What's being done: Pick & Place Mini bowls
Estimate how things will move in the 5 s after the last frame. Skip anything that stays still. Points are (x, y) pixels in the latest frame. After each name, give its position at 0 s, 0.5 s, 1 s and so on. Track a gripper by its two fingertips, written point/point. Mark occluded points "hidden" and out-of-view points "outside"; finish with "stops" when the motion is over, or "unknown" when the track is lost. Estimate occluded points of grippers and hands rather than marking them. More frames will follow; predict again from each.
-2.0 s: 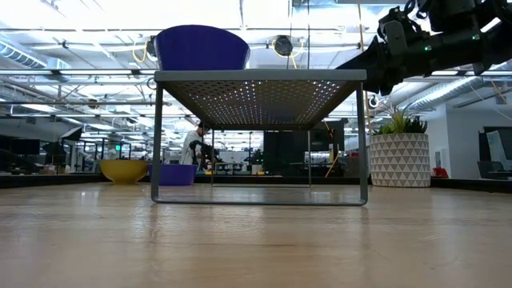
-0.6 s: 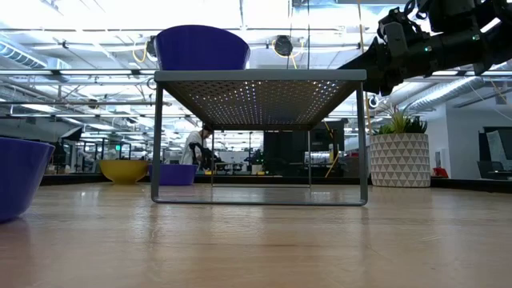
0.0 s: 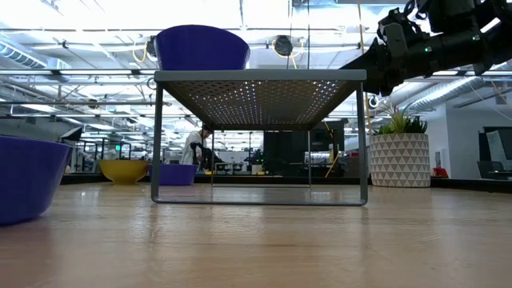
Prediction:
yellow speckled mini bowl: hidden (66, 2) hidden hidden (247, 7) (213, 10) (214, 13) (215, 13) (221, 19) (233, 28) (248, 30)
robot's left gripper: outside outside outside outside outside (184, 8)/(184, 8) (203, 8)/(203, 9) (203, 8)/(203, 8) (204, 10)/(204, 10) (209, 15)/(215, 18) outside
robot's right gripper: (342, 69)/(343, 80) (341, 64)/(342, 76) (343, 53)/(340, 67) (351, 21)/(340, 42) (341, 42)/(337, 52) (322, 34)/(323, 43) (253, 31)/(263, 38) (234, 34)/(247, 38) (242, 36)/(247, 37) (246, 44)/(247, 44) (259, 34)/(260, 34)

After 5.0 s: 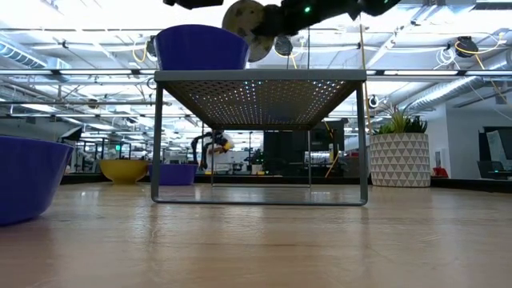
yellow speckled mini bowl: (248, 30) (260, 18) (269, 33) hidden hidden hidden hidden hidden hidden hidden hidden
robot's left gripper: outside (210, 14)/(217, 15) (216, 41)/(221, 40) (215, 43)/(221, 42) (214, 46)/(220, 46) (214, 47)/(219, 47) (213, 49)/(219, 49) (213, 49)/(219, 48) (212, 52)/(218, 52) stops
robot's right gripper: (259, 34)/(260, 34) (268, 22)/(268, 22) (269, 44)/(269, 45) (282, 65)/(282, 66) (293, 93)/(294, 94) (294, 93)/(294, 96) (287, 81)/(288, 89) (287, 53)/(288, 61) (285, 54)/(284, 60) (261, 52)/(260, 53) (255, 66)/(255, 66)

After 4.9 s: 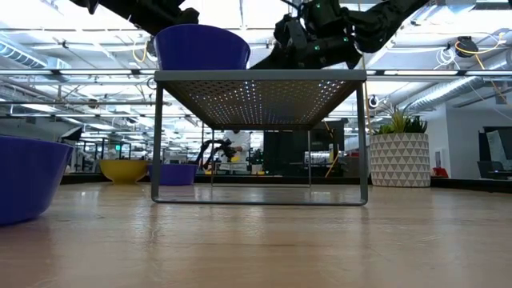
robot's left gripper: (212, 53)/(217, 53) (212, 54)/(217, 54) (211, 55)/(216, 55) (209, 60)/(214, 60) (194, 9)/outside outside outside outside outside outside outside
robot's right gripper: (255, 69)/(255, 69) (258, 64)/(258, 64) (292, 36)/(292, 36) (330, 59)/(330, 59) (338, 55)/(338, 55) (337, 55)/(337, 55) (336, 64)/(336, 64) (333, 71)/(333, 71) (329, 78)/(329, 78) stops

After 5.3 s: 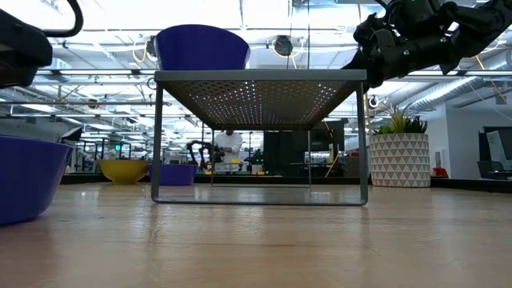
purple plastic bowl: (25, 178) (37, 156) (45, 131) (47, 98) (58, 31) (99, 6) (142, 1) hidden hidden hidden hidden
robot's left gripper: outside outside outside outside (9, 50)/(10, 49) (84, 11)/(85, 9) outside outside outside outside outside
robot's right gripper: (329, 77)/(329, 77) (328, 77)/(328, 77) (328, 75)/(328, 75) (328, 75)/(328, 75) (328, 75)/(328, 75) (328, 75)/(328, 75) (328, 75)/(328, 75) (328, 75)/(328, 75) (332, 59)/(332, 59) (350, 46)/(350, 46) (353, 51)/(353, 51)

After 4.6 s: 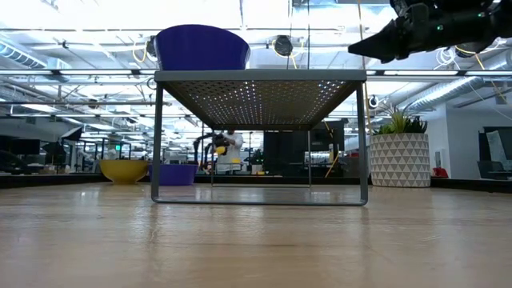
purple plastic bowl: hidden hidden hidden (217, 3) (211, 4) (206, 8) (205, 13) (203, 18) (203, 29) (205, 47) (206, 47)
robot's left gripper: outside outside outside outside (213, 12)/(213, 11) (215, 18)/(215, 17) (210, 37)/(210, 37) (212, 50)/(211, 48) (219, 48)/(219, 47) (223, 57)/(219, 49) (228, 45)/(224, 32)

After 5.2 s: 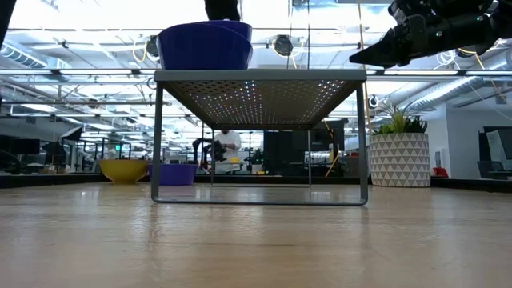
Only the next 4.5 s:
purple plastic bowl: (206, 47) (199, 38) (202, 46) stops
robot's left gripper: (239, 21)/(234, 5) (241, 43)/(239, 39) (238, 24)/(238, 23) (194, 24)/(194, 24) (155, 89)/(156, 89) (124, 121)/(128, 120) (125, 138)/(138, 136) (125, 160)/(136, 160) (124, 173)/(134, 173) (113, 169)/(120, 167)

